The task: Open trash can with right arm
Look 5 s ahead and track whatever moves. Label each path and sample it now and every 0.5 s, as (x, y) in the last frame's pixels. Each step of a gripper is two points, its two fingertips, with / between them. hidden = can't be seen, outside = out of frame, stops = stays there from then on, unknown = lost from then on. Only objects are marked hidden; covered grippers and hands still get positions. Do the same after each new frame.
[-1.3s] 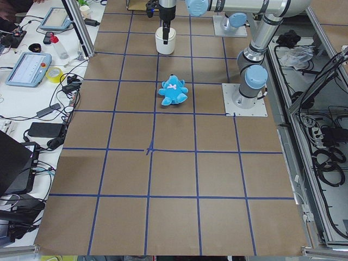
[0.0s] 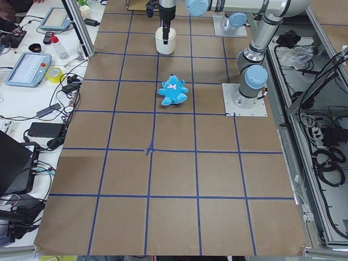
robot's right gripper: outside outside outside (167, 9)/(167, 9) (161, 20)/(161, 20) (161, 28)/(161, 28) (162, 28)/(162, 28) (164, 22)/(164, 22) (165, 10)/(165, 10) outside outside

